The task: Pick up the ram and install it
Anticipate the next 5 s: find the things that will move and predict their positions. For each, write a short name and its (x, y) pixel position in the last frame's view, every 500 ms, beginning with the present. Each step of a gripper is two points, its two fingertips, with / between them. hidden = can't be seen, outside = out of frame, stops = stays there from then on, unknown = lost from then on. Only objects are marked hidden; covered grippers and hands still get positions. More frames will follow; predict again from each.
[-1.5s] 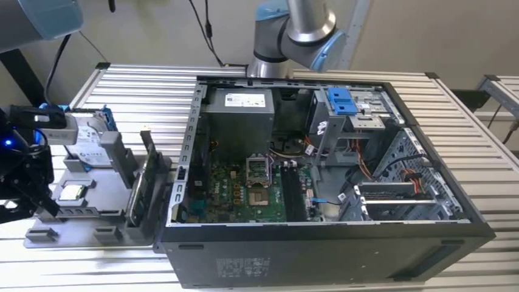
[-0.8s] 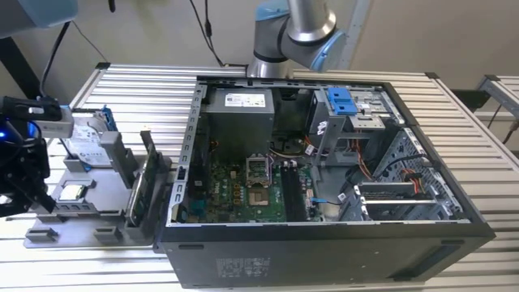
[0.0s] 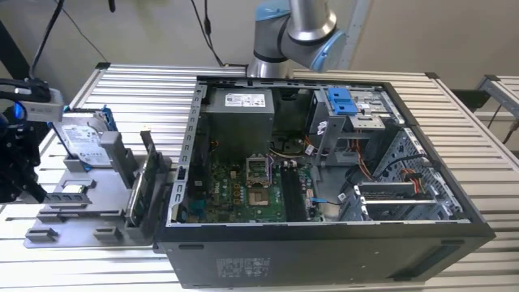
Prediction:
RAM stick: (45, 198) (35, 188) (25, 177) (15, 167) (4, 157) (4, 153) (5, 151) (6, 149) (8, 146) (17, 146) (29, 146)
gripper: (41, 200)/(40, 203) (33, 191)/(31, 194) (24, 182)/(22, 184) (14, 171)/(12, 174) (2, 160)/(0, 162) outside outside outside (4, 148)/(1, 151) (17, 148)/(15, 150) (29, 148)/(27, 150)

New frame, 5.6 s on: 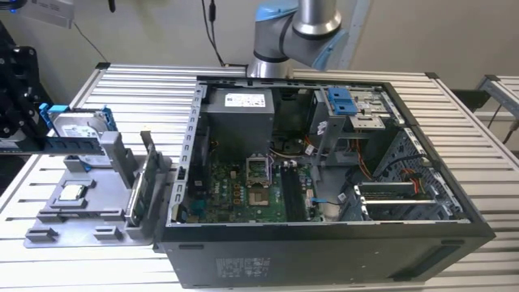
RAM stick: (43, 146) (53, 146) (65, 146) (77, 146) (89, 146) (98, 146) (108, 146) (119, 146) (129, 146) (139, 146) (150, 145)
gripper: (42, 148)/(40, 150) (54, 148)/(52, 150) (66, 147)/(64, 150) (78, 147)/(76, 150) (90, 147)/(89, 150) (100, 147)/(99, 150) (109, 147)/(107, 150) (120, 147)/(119, 150) (132, 147)/(131, 150) (144, 147)/(143, 149) (154, 147)/(154, 149)

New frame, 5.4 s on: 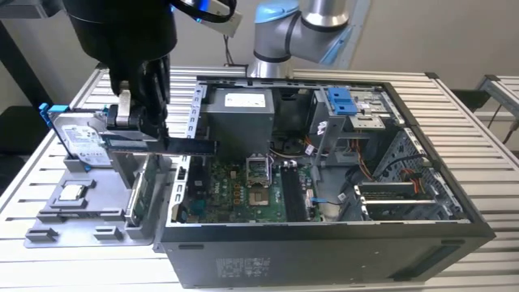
RAM stick: (158, 145) (168, 145) (178, 145) (188, 145) (198, 144) (208, 144) (218, 144) (229, 144) (241, 144) (252, 144) (263, 144)
gripper: (163, 147)/(162, 149) (173, 147)/(173, 149) (183, 147)/(183, 149) (192, 146)/(192, 149) (200, 146)/(200, 149) (209, 146)/(209, 149) (219, 146)/(219, 149) (230, 146)/(230, 148) (241, 146)/(241, 148) (253, 146)/(253, 148) (264, 146)/(264, 148)

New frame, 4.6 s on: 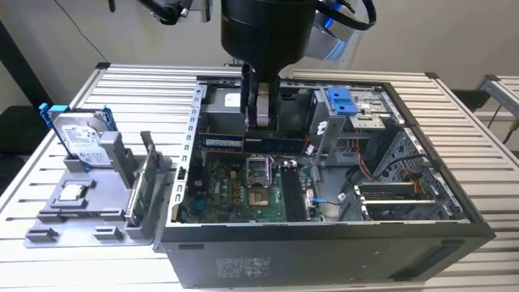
RAM stick: (254, 144) (265, 144) (276, 144) (286, 145) (297, 145) (307, 145) (316, 145) (320, 144) (320, 138) (318, 130) (316, 122)
gripper: (255, 146)/(255, 148) (266, 146)/(266, 148) (273, 146)/(273, 148) (281, 145)/(282, 148) (292, 145)/(292, 148) (304, 145)/(305, 148) (314, 145)/(315, 148) (318, 145)/(319, 148) (317, 141)/(318, 144) (314, 131)/(314, 133) (312, 122)/(312, 124)

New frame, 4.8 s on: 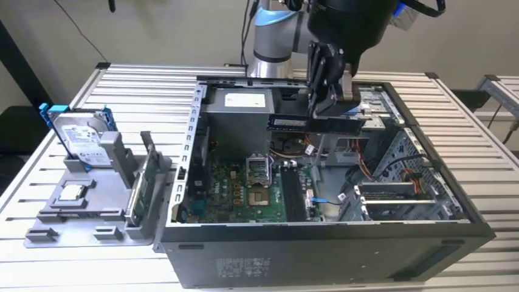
RAM stick: (316, 125) (315, 118) (314, 112) (314, 107) (313, 105) (312, 104) stops
gripper: (312, 125)/(313, 127) (311, 118)/(312, 120) (310, 112)/(311, 114) (310, 108)/(310, 110) (308, 105)/(308, 107) stops

